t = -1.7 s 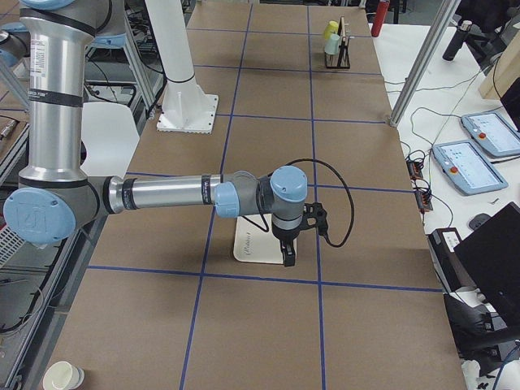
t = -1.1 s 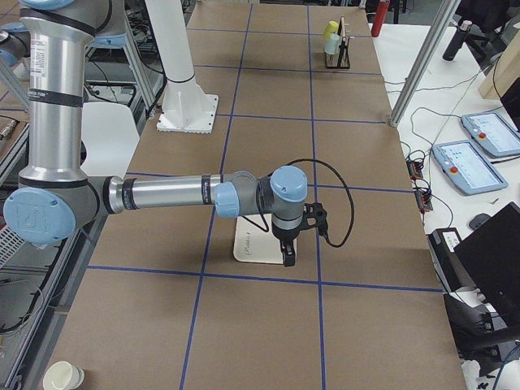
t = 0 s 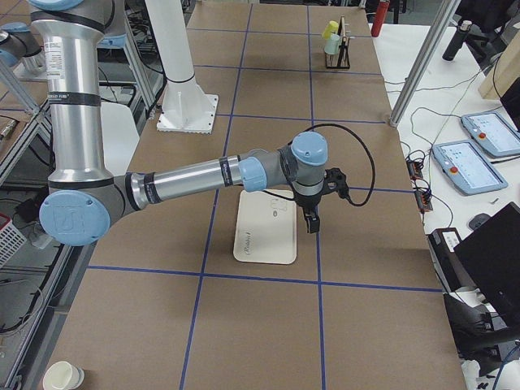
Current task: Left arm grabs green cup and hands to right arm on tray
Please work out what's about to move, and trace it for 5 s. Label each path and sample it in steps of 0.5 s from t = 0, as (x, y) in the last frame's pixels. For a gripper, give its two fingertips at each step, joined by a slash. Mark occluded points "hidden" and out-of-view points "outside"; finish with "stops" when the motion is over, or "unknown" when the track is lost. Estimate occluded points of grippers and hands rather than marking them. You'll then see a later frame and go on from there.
robot's left gripper: outside (330, 1)/(326, 7) (337, 19)/(336, 27) (334, 33)/(333, 43) (333, 37)/(332, 46) (333, 38)/(332, 48) (333, 38)/(332, 48) (334, 38)/(332, 47) (335, 38)/(333, 45) (336, 35)/(335, 42) (337, 31)/(335, 37)

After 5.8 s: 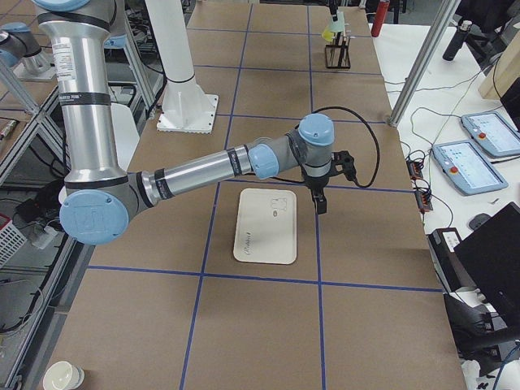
pale green cup: (336, 22) (333, 24) (319, 32) (304, 40) (292, 31) (280, 21) (274, 16) (277, 18) stops
robot's left gripper: (337, 16)/(336, 22) (333, 18)/(334, 23) (317, 32)/(320, 34) (302, 40)/(306, 36) (287, 36)/(290, 29) (275, 25)/(280, 14) (273, 18)/(278, 5) (275, 21)/(282, 9) (276, 23)/(283, 11) stops
robot's right gripper: (311, 189)/(318, 212) (319, 158)/(319, 180) (325, 117)/(320, 141) (318, 86)/(313, 111) (299, 62)/(297, 86) (285, 38)/(283, 63) (275, 14)/(274, 39) (280, 14)/(277, 39) (286, 15)/(283, 38) (285, 12)/(282, 36) (284, 10)/(281, 33)

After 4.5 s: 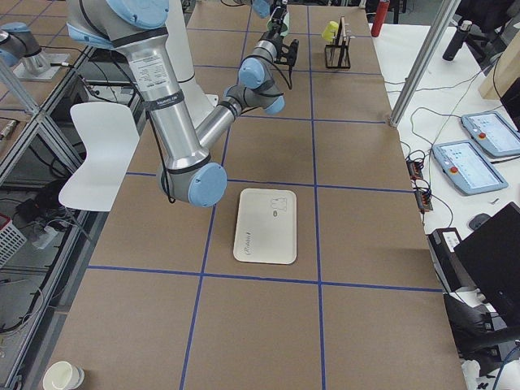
pale green cup: (279, 21) (278, 21) (277, 21) (276, 21) (277, 22) (277, 23) (284, 29) (293, 37) (302, 50) (314, 86) (314, 121)
robot's left gripper: (277, 24)/(283, 12) (276, 25)/(282, 13) (274, 26)/(281, 14) (273, 26)/(279, 15) (272, 26)/(278, 14) (272, 25)/(278, 14) (271, 26)/(280, 9) (272, 25)/(281, 8) (276, 28)/(284, 12) (288, 43)/(294, 33) (302, 43)/(305, 40)
robot's right gripper: (285, 12)/(282, 36) (284, 10)/(281, 34) (284, 7)/(281, 31) (283, 6)/(280, 30) (283, 7)/(280, 29) (283, 11)/(282, 21) (282, 15)/(282, 16) (286, 20)/(286, 20) (305, 40)/(305, 40) (318, 79)/(317, 80) (318, 116)/(318, 117)

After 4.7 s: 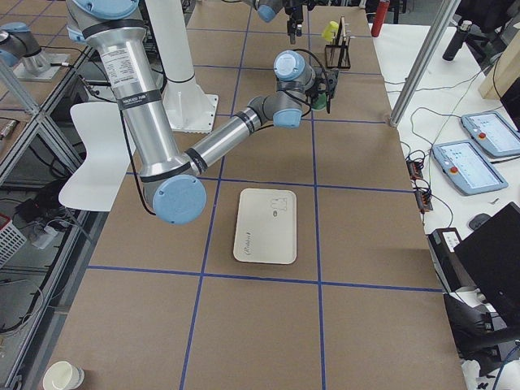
pale green cup: (318, 98) (312, 132) (305, 166) (297, 185) (287, 199) (279, 207) (272, 208) (266, 210) stops
robot's left gripper: (293, 45)/(298, 37) (306, 41)/(308, 40) (314, 30)/(312, 35) (313, 18)/(307, 26) (316, 3)/(310, 11) outside/(307, 5) outside/(305, 5) outside/(305, 5) outside/(305, 5) outside/(304, 5) outside/(300, 6)
robot's right gripper: (320, 91)/(320, 92) (315, 128)/(314, 129) (307, 157)/(307, 158) (296, 181)/(296, 182) (288, 199)/(288, 200) (278, 197)/(278, 197) (269, 199)/(269, 201) (266, 194)/(267, 208) (269, 190)/(270, 210) (281, 198)/(286, 220) (281, 223)/(288, 249)

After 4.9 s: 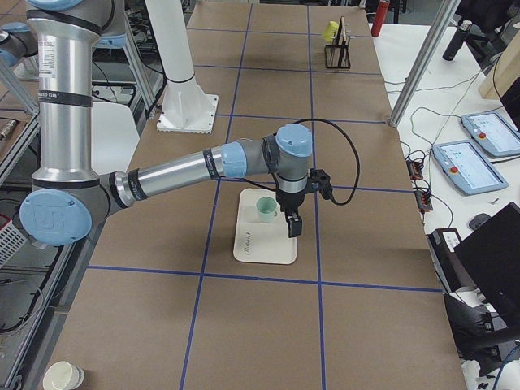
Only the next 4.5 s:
robot's left gripper: outside/(302, 5) outside/(298, 5) outside/(291, 1) stops
robot's right gripper: (284, 213)/(291, 237) (266, 244)/(270, 273) (265, 249)/(267, 278) (266, 249)/(268, 278) (266, 249)/(269, 278) (266, 249)/(269, 278) (266, 249)/(268, 279) (266, 249)/(268, 279) (267, 247)/(269, 276) (268, 245)/(270, 274)

